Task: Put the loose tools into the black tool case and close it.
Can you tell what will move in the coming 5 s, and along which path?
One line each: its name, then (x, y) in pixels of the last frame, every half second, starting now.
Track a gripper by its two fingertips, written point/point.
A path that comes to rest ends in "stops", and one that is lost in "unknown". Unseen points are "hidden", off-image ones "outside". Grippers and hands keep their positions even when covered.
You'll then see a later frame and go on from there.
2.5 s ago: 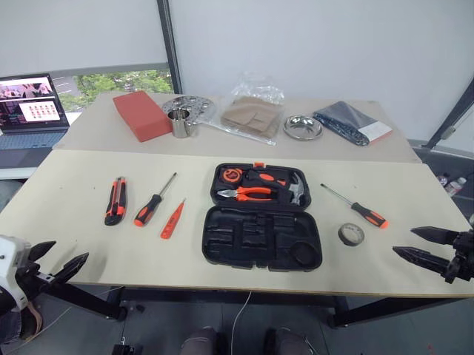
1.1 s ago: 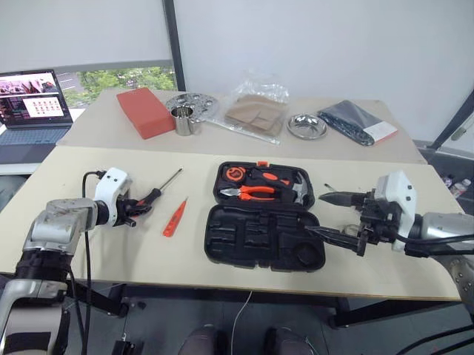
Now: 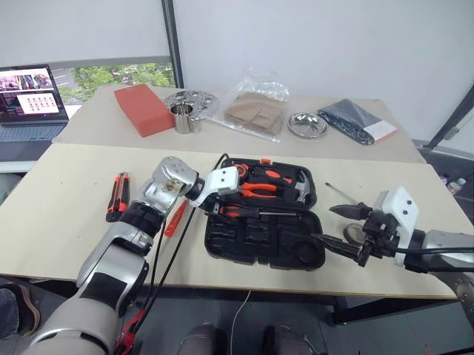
black and orange screwdriver: (358, 207) (358, 207) (358, 207) (345, 199) (330, 189) (290, 193) (272, 218) (269, 220) (269, 220) stops
left gripper: (236, 207)/(237, 220) (249, 208)/(250, 214) (248, 185)/(250, 199) (226, 181)/(226, 205) (210, 197)/(210, 225) (199, 210)/(199, 242) (202, 207)/(202, 240) (202, 205)/(202, 237) (203, 200)/(203, 234) stops
right gripper: (329, 209)/(311, 235) (329, 209)/(311, 235) (392, 226)/(365, 242) (390, 213)/(368, 227) (359, 196)/(346, 209) (311, 193)/(307, 204) (289, 212)/(287, 225) (276, 204)/(273, 222) (266, 213)/(265, 219) (265, 216)/(264, 221) (263, 211)/(262, 216)

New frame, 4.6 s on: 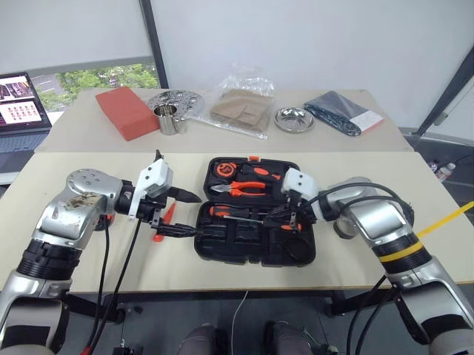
orange voltage tester pen: (170, 220) (170, 220) (170, 220) (170, 220) (170, 220) (169, 216) (178, 203) (236, 227) stops
left gripper: (202, 200)/(202, 233) (204, 200)/(204, 233) (154, 221)/(166, 245) (90, 246)/(117, 260) (150, 220)/(159, 223) (166, 216)/(172, 220) (172, 203)/(176, 207) (225, 222)/(222, 229) (235, 212)/(230, 226) (240, 203)/(236, 220) (240, 206)/(237, 219)
right gripper: (264, 216)/(264, 221) (263, 210)/(262, 215) (256, 205)/(256, 222) (249, 189)/(248, 220) (251, 201)/(247, 234) (256, 208)/(248, 242) (273, 225)/(267, 261) (286, 228)/(279, 263) (288, 226)/(280, 259) stops

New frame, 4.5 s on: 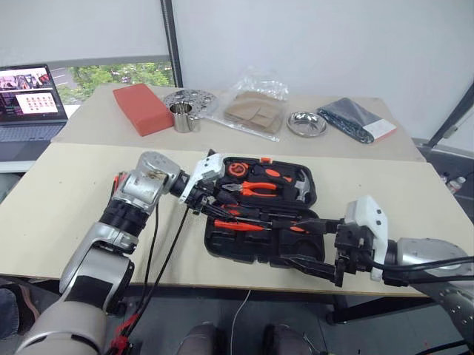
orange and black utility knife: (116, 200) (116, 200) (116, 200) (116, 200) (116, 200) (118, 197) (123, 188) (214, 214) (242, 246) (246, 247) (246, 247)
left gripper: (240, 203)/(236, 220) (240, 206)/(237, 219) (241, 209)/(239, 218) (212, 201)/(213, 207) (135, 208)/(147, 212) (111, 205)/(122, 207) (119, 197)/(127, 202) (196, 209)/(194, 226) (227, 227)/(218, 254) (230, 228)/(224, 247) (231, 234)/(228, 240)
right gripper: (290, 224)/(281, 257) (289, 224)/(279, 256) (287, 223)/(277, 255) (282, 210)/(272, 240) (260, 199)/(256, 230) (253, 198)/(250, 229) (261, 206)/(255, 238) (288, 216)/(277, 247) (300, 217)/(284, 245) (301, 215)/(284, 242) (301, 213)/(283, 238)

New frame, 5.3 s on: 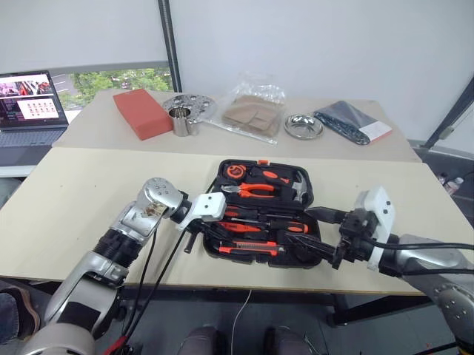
black and orange screwdriver: (250, 213) (250, 213) (250, 213) (250, 213) (250, 213) (250, 213) (247, 219) (243, 230) stops
black and orange screwdriver: (268, 223) (268, 223) (268, 223) (268, 223) (268, 223) (268, 223) (267, 229) (266, 240) stops
orange voltage tester pen: (233, 226) (233, 226) (233, 226) (233, 226) (233, 226) (233, 226) (230, 234) (226, 246) stops
orange and black utility knife: (247, 247) (247, 247) (244, 247) (244, 247) (244, 247) (244, 247) (242, 255) (239, 268) (237, 268) (238, 274) (237, 271)
roll of black tape: hidden (350, 232) (350, 231) (347, 227) (313, 243) (302, 250) (301, 257) (301, 268) (297, 267) (301, 274) (298, 270)
black tool case: (261, 215) (261, 215) (261, 215) (261, 215) (261, 215) (261, 215) (258, 220) (254, 230) stops
left gripper: (234, 238)/(232, 243) (228, 192)/(227, 220) (241, 200)/(235, 233) (236, 200)/(230, 234) (232, 209)/(225, 243) (219, 206)/(217, 235) (206, 221)/(205, 238) (193, 242)/(192, 247) (173, 214)/(180, 227) (213, 194)/(215, 198) (207, 192)/(208, 196)
right gripper: (304, 211)/(285, 234) (382, 243)/(355, 261) (361, 227)/(340, 241) (345, 222)/(337, 230) (310, 242)/(307, 250) (310, 235)/(309, 242) (313, 234)/(313, 240) (313, 243)/(314, 248) (341, 217)/(329, 229) (294, 193)/(294, 198) (295, 190)/(296, 195)

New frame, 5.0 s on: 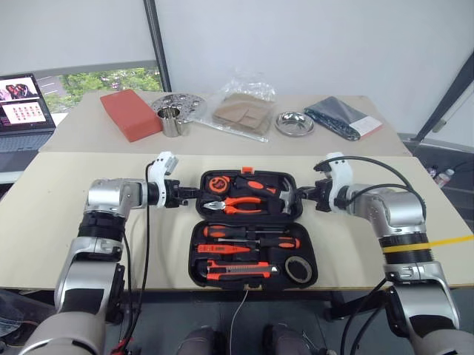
black and orange screwdriver: (241, 232) (246, 193) (244, 192) hidden hidden hidden hidden hidden hidden hidden hidden
black and orange screwdriver: (264, 241) (265, 201) (259, 197) hidden hidden hidden hidden hidden hidden hidden hidden
orange voltage tester pen: (224, 249) (230, 206) (227, 197) hidden hidden hidden hidden hidden hidden hidden hidden
orange and black utility knife: (237, 271) (240, 221) (234, 211) hidden hidden hidden hidden hidden hidden hidden hidden
roll of black tape: (298, 270) (295, 222) (289, 213) hidden hidden hidden hidden hidden hidden hidden hidden
black tool case: (252, 231) (255, 182) (253, 196) (264, 207) (267, 213) (281, 225) (284, 228) (284, 228) (284, 228) (284, 228) (279, 227)
left gripper: (207, 192)/(208, 196) (206, 155)/(206, 160) (193, 175)/(197, 181) (175, 180)/(181, 188) (217, 178)/(217, 184) (229, 192)/(228, 196) (252, 216)/(251, 219) (262, 220)/(261, 224) (265, 220)/(264, 224) (271, 221)/(269, 225) (273, 222)/(271, 226)
right gripper: (295, 190)/(296, 195) (305, 159)/(305, 167) (309, 197)/(304, 201) (304, 251)/(304, 254) (290, 251)/(290, 254) (319, 250)/(319, 253) (312, 258)/(312, 261) (307, 242)/(307, 246) (316, 261)/(316, 264) (300, 262)/(300, 265) (307, 245)/(307, 249)

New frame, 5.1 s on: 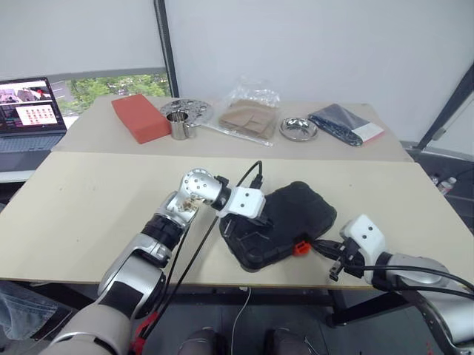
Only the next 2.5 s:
left gripper: (273, 223)/(271, 226) (275, 223)/(273, 227) (276, 222)/(274, 226) (274, 220)/(272, 223) (273, 220)/(270, 224) (199, 204)/(198, 226)
right gripper: (310, 241)/(310, 245) (315, 263)/(315, 266) (293, 252)/(293, 256) (298, 244)/(298, 248) (295, 217)/(295, 221) (355, 220)/(351, 245)

